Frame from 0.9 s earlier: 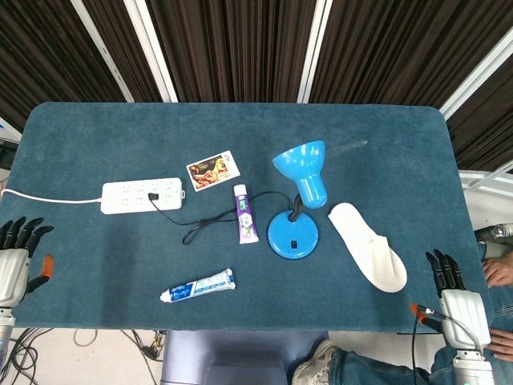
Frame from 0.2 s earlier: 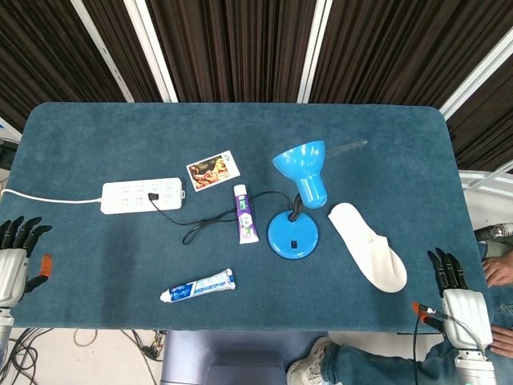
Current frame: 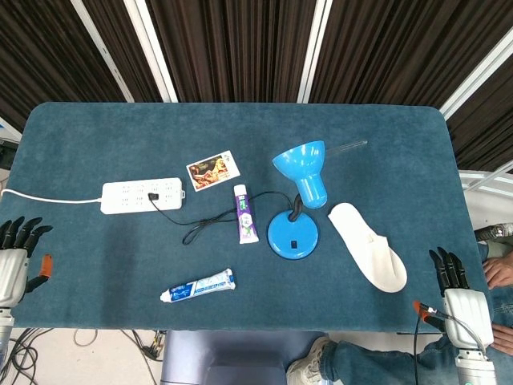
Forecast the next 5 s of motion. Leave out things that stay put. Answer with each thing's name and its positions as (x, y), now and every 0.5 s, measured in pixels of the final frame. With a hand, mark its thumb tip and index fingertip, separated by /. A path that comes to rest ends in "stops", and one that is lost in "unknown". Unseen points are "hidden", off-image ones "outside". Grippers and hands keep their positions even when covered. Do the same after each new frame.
right robot hand: (415, 302)/(430, 250) (389, 296)/(392, 250) (347, 282)/(339, 242) (315, 275)/(301, 242) (307, 271)/(294, 241) (306, 270)/(293, 241) (306, 271)/(293, 242) (306, 273)/(294, 244) (306, 276)/(294, 244) (305, 275)/(293, 244) (317, 271)/(310, 235)

